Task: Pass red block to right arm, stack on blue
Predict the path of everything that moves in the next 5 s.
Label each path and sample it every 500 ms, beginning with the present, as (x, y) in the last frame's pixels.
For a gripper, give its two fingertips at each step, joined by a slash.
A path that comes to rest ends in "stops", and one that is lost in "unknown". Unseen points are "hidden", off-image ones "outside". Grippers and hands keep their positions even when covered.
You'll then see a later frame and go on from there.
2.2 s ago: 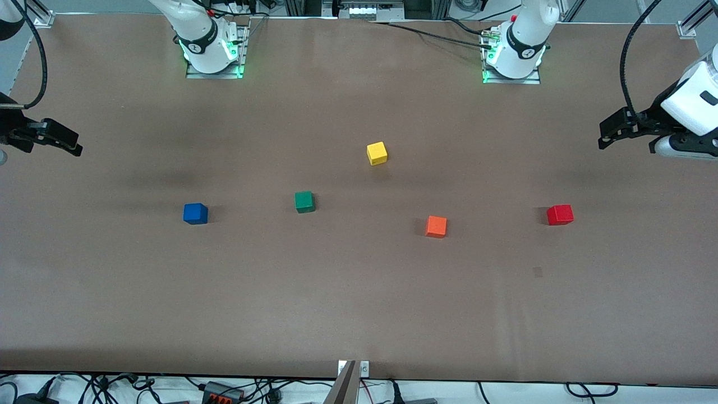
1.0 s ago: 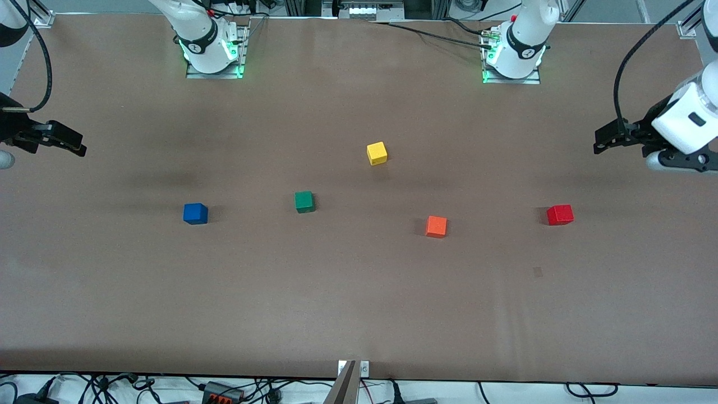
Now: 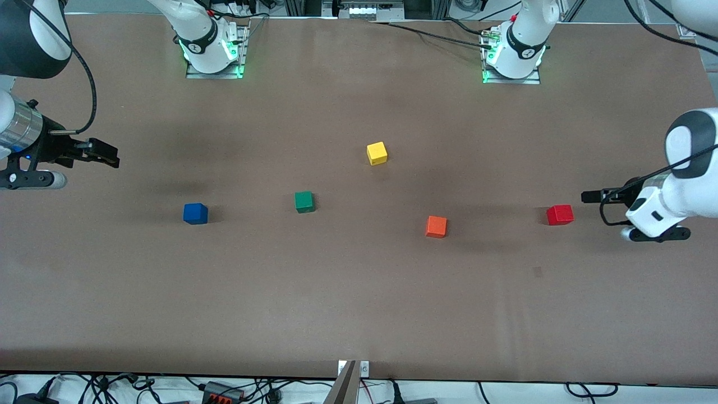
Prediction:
red block: (560, 214) (560, 214) (560, 214) (558, 213) (545, 205) (533, 197) (504, 188) (432, 180) (368, 187) (355, 190) (343, 188)
robot's left gripper: (583, 198)/(617, 196) (559, 211)/(590, 211) (549, 212)/(577, 211) (550, 214)/(567, 214) (554, 216)/(573, 219) (538, 189)/(558, 200) (500, 174)/(510, 196) (429, 163)/(430, 190) (358, 176)/(360, 202) (349, 179)/(352, 205) (337, 179)/(340, 204)
robot's right gripper: (73, 164)/(115, 164) (85, 165)/(124, 164) (154, 173)/(186, 168) (216, 170)/(242, 162) (277, 187)/(295, 183) (305, 182)/(317, 181) (322, 184)/(329, 187) (329, 184)/(332, 190) (324, 182)/(323, 186) (300, 180)/(293, 179) (313, 183)/(307, 180)

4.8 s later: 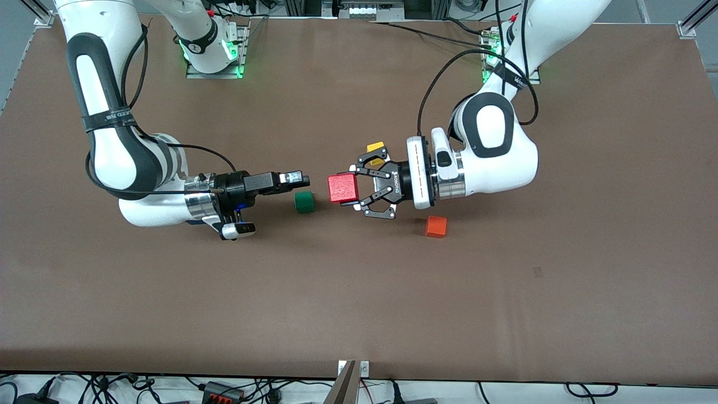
red block: (343, 187) (342, 190) (343, 190) (343, 190) (342, 190) (342, 190) (342, 190) (342, 192) (341, 192) (321, 191) (274, 191)
robot's left gripper: (338, 178)/(341, 204) (337, 180)/(340, 205) (337, 181)/(341, 206) (337, 181)/(341, 206) (336, 180)/(340, 205) (336, 181)/(340, 206) (336, 181)/(340, 206) (337, 180)/(340, 207) (342, 173)/(348, 216) (368, 173)/(370, 216) (400, 170)/(397, 210)
robot's right gripper: (309, 180)/(303, 176) (326, 188)/(324, 189) (334, 191)/(333, 194) (342, 186)/(341, 189) (344, 182)/(343, 182) (344, 183)/(343, 181) (348, 187)/(345, 186) (348, 187)/(345, 186) (347, 188)/(344, 187) (328, 187)/(328, 184) (272, 189)/(276, 182)

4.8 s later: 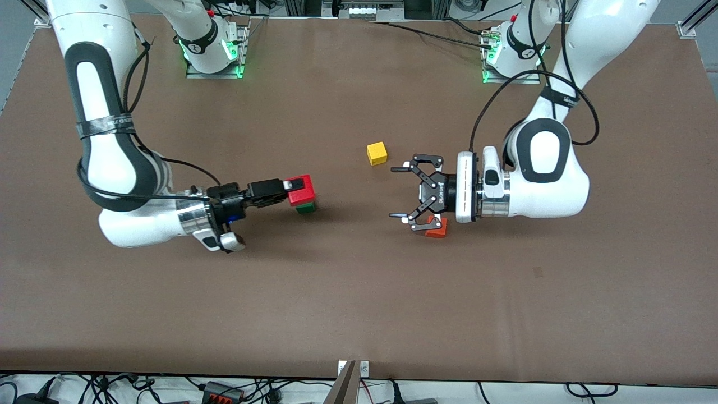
red block: (301, 190) (243, 192) (193, 191) (169, 194) (165, 195) (163, 198) (161, 202) (167, 202) (171, 202) (181, 205) (186, 207)
robot's left gripper: (391, 172)/(390, 213) (404, 167)/(403, 206) (433, 155)/(440, 191) (479, 161)/(504, 188) (530, 155)/(571, 169) (583, 156)/(630, 160) (594, 142)/(640, 144) (591, 139)/(637, 141) stops
robot's right gripper: (300, 188)/(301, 183) (238, 192)/(246, 183) (183, 192)/(194, 181) (158, 198)/(169, 184) (157, 197)/(171, 187) (153, 193)/(170, 190) (152, 201)/(170, 200) (157, 195)/(175, 196) (162, 197)/(180, 199) (173, 203)/(190, 205) (177, 204)/(195, 205)

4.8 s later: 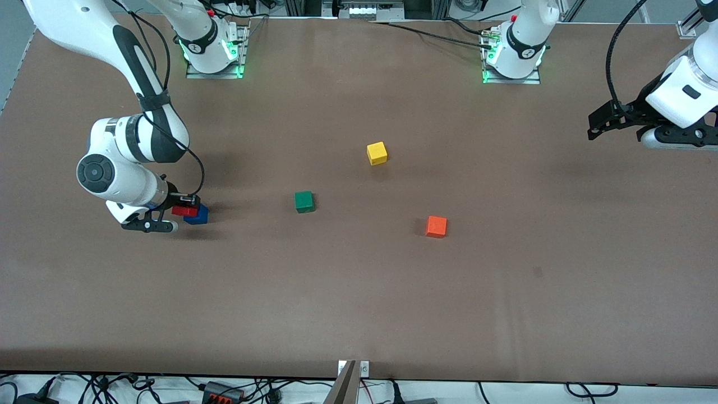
robot's right gripper: (176, 204)/(194, 205) (177, 204)/(195, 204) (177, 204)/(195, 203) (178, 203)/(195, 203) (168, 204)/(195, 203) (154, 204)/(187, 203) (122, 195)/(159, 196) (97, 202)/(136, 204) (53, 191)/(96, 195) (21, 177)/(66, 182) (24, 160)/(69, 165)

